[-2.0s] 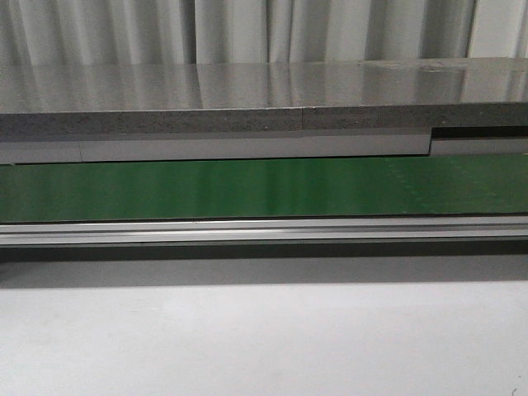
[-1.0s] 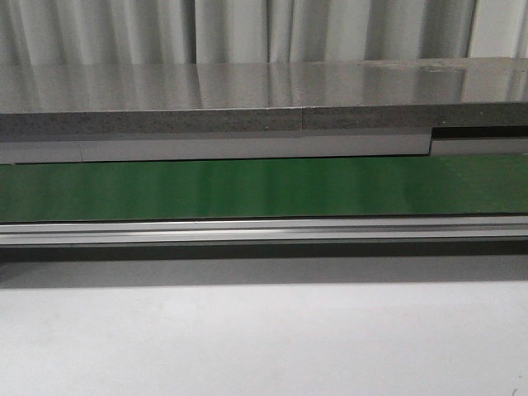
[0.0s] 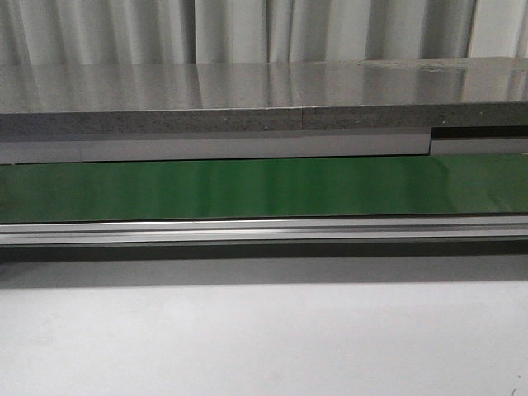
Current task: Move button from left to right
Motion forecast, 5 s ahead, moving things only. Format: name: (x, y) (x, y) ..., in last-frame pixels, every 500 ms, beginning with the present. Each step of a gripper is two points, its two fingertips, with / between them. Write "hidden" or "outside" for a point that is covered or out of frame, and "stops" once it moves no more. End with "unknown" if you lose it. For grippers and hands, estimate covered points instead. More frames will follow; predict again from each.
yellow and black push button: hidden hidden (7, 172) (26, 176) (57, 175) (94, 174) (131, 174) (167, 173) (203, 172) (240, 172) (277, 171)

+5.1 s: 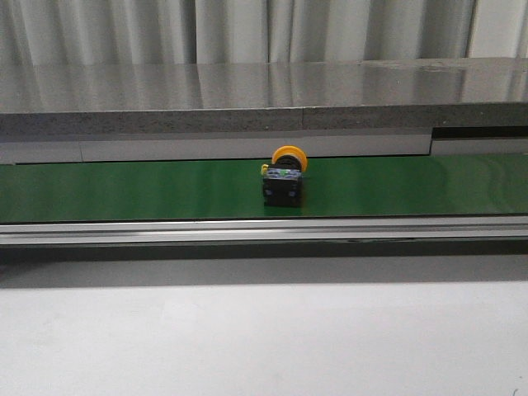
yellow and black push button: (285, 171) (321, 170) (357, 170) (385, 170) (441, 132) (503, 76) hidden hidden hidden hidden hidden
robot's right gripper: outside (444, 83)/(524, 94) (349, 133)/(410, 140) (350, 193)/(400, 195) (368, 180)/(403, 179) outside outside outside outside outside outside

